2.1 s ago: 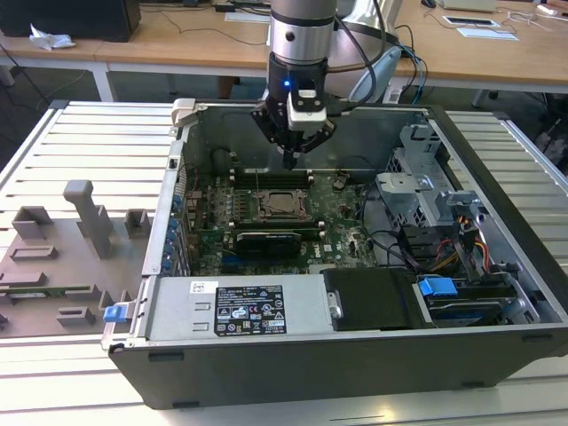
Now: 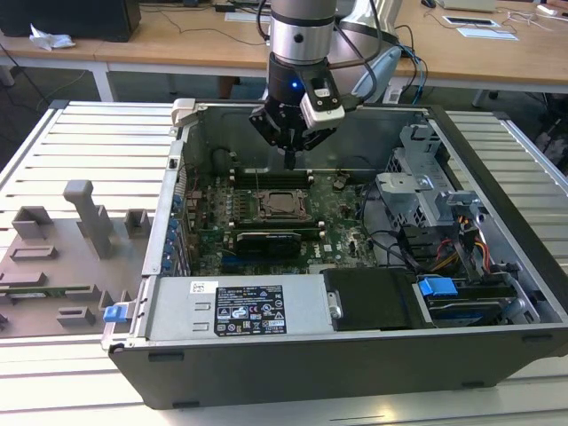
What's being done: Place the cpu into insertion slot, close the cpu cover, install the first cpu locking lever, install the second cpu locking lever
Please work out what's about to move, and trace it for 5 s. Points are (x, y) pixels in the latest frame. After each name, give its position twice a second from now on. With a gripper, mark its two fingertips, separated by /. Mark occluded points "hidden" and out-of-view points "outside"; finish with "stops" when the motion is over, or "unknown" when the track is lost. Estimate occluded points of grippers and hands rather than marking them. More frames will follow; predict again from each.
gripper: (289, 168)/(289, 168) (289, 168)/(289, 168) (289, 168)/(289, 168) (289, 168)/(289, 168) (290, 168)/(289, 168) (290, 168)/(289, 168) (290, 168)/(289, 168) (290, 168)/(289, 168) (286, 168)/(286, 168) (279, 168)/(279, 168) (273, 168)/(273, 168)

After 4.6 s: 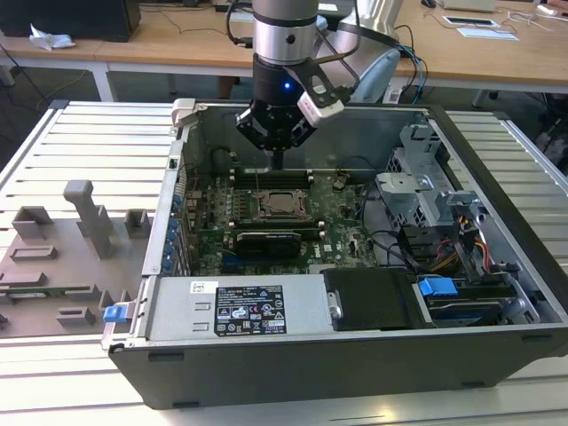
thin metal CPU locking lever: (257, 179) (257, 179) (257, 179) (257, 179) (257, 179) (257, 179) (258, 179) (261, 179) (272, 182) (277, 183) (277, 183)
gripper: (278, 168)/(278, 168) (272, 168)/(272, 168) (267, 168)/(266, 168) (257, 171)/(256, 171) (251, 171)/(251, 171) (251, 168)/(251, 168) (251, 166)/(250, 166) (255, 166)/(255, 166) (263, 167)/(263, 167) stops

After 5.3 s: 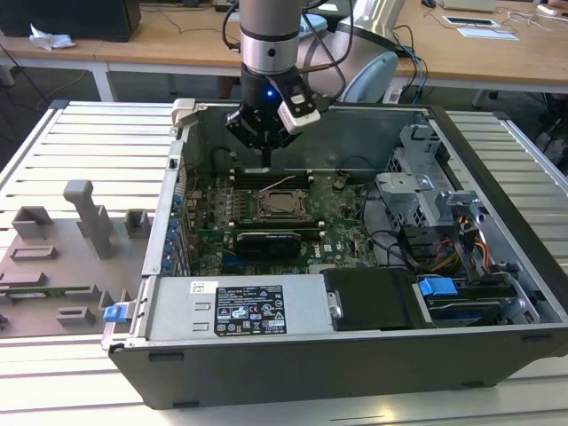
gripper: (266, 165)/(266, 165) (266, 165)/(266, 165) (266, 172)/(266, 172) (266, 178)/(266, 178) (267, 179)/(267, 179) (272, 183)/(272, 183) (270, 181)/(270, 181) (268, 182)/(268, 182) (271, 183)/(271, 183) (277, 184)/(276, 184) (281, 185)/(280, 185)

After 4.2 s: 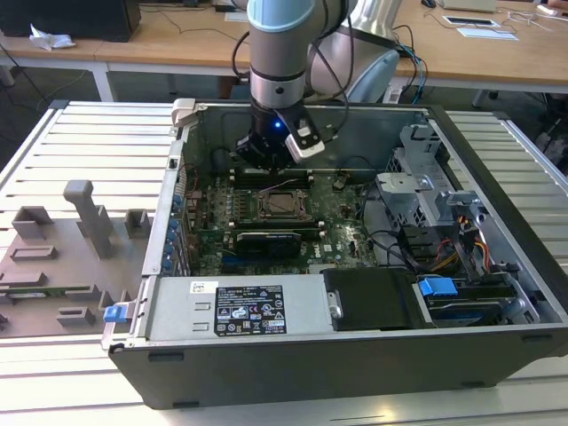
gripper: (273, 183)/(273, 183) (278, 184)/(278, 184) (283, 185)/(283, 185) (285, 186)/(284, 186) (286, 186)/(286, 186) (288, 186)/(288, 186) (288, 187)/(288, 187) (289, 187)/(289, 187) (289, 186)/(289, 186) (290, 185)/(290, 185) (290, 196)/(290, 196)

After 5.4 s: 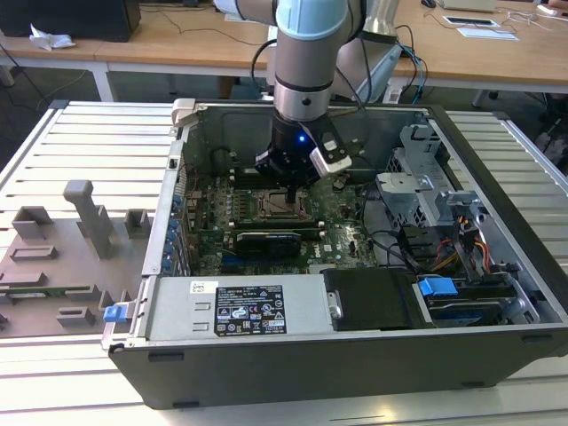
gripper: (290, 201)/(290, 201) (291, 194)/(291, 194) (292, 183)/(292, 183) (294, 169)/(294, 169) (294, 169)/(294, 169) (294, 169)/(294, 169) (294, 169)/(294, 169) (294, 171)/(294, 171) (295, 174)/(294, 174) (295, 178)/(295, 178) (295, 184)/(295, 184)

